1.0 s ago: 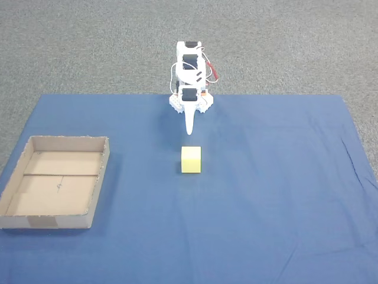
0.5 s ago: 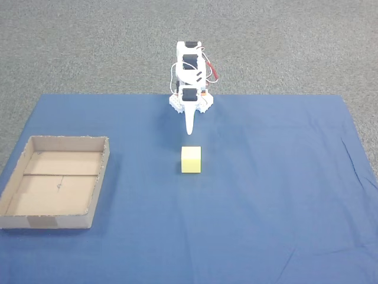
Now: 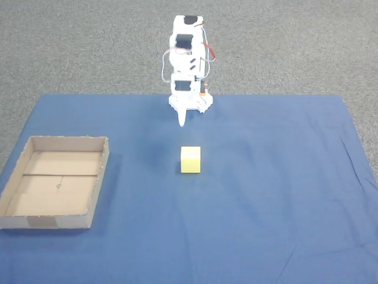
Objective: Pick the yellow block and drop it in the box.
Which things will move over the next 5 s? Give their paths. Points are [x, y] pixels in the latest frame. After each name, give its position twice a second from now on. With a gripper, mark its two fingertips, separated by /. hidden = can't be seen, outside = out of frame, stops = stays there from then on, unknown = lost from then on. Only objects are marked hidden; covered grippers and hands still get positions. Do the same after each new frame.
yellow block: [191, 160] [191, 160] [158, 116] [125, 72] [58, 132] [44, 175] [38, 183] stops
white robot gripper: [182, 125]/[182, 121] [184, 164]/[184, 154] [152, 116]/[158, 114] [121, 69]/[131, 73] [52, 133]/[64, 135] [51, 151]/[66, 149] [167, 70]/[175, 75] [178, 102]/[183, 102] [190, 134]/[190, 130] stops

